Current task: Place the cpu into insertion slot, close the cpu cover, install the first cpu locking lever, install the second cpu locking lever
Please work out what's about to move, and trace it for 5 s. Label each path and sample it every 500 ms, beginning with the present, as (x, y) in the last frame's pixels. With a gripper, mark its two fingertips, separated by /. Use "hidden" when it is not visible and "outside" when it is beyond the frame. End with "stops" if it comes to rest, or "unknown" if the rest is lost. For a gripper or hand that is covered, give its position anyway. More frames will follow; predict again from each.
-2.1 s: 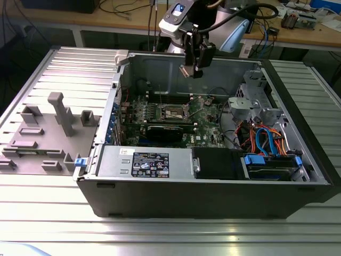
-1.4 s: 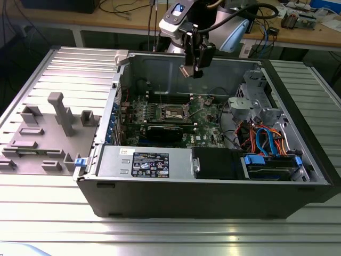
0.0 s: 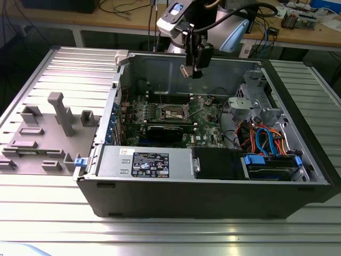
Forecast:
cpu in gray holder: (190, 70) (190, 70) (190, 70) (190, 70) (190, 71) (189, 72) (189, 73) (189, 73) (188, 74) (188, 76) (187, 78)
gripper: (186, 77)/(181, 67) (186, 77)/(182, 67) (186, 77)/(182, 67) (186, 77)/(182, 67) (186, 77)/(182, 67) (185, 79)/(182, 69) (184, 81)/(182, 71) (183, 82)/(181, 72) (183, 82)/(181, 72) stops

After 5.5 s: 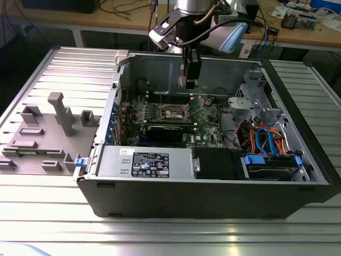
cpu in gray holder: (186, 81) (186, 83) (185, 85) (185, 85) (185, 86) (184, 87) (184, 88) (184, 89) (183, 90) stops
gripper: (181, 87)/(179, 77) (179, 91)/(178, 81) (179, 92)/(178, 82) (179, 92)/(178, 82) (179, 93)/(177, 83) (179, 93)/(177, 83) (178, 94)/(177, 84) (178, 94)/(177, 84) (178, 94)/(177, 84) (178, 95)/(177, 85) (178, 97)/(176, 87)

